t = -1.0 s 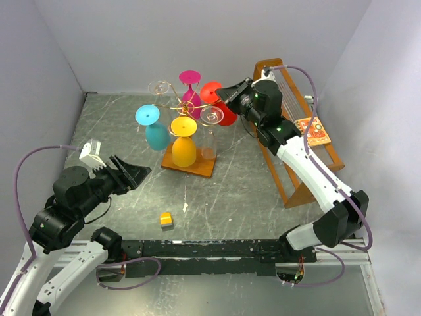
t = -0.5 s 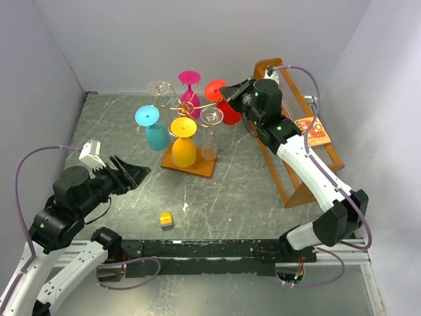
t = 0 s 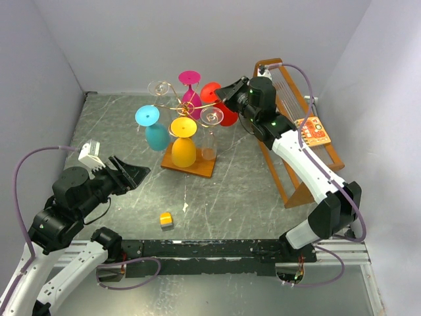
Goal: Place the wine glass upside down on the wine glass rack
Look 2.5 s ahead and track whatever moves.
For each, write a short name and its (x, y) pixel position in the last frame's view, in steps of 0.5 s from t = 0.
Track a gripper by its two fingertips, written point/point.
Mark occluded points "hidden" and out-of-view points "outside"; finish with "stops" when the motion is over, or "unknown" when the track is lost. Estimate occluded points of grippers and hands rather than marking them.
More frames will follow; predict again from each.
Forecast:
red wine glass: (220, 105) (214, 107) (212, 108) stops
robot's left gripper: (137, 172)/(148, 168) (137, 172)/(148, 168) (131, 173)/(146, 169) (115, 168)/(134, 166) (83, 167)/(107, 166) unknown
robot's right gripper: (216, 91)/(217, 92) (213, 86)/(222, 93) (214, 83)/(229, 93) (241, 113)/(263, 121) (278, 137)/(303, 143) unknown

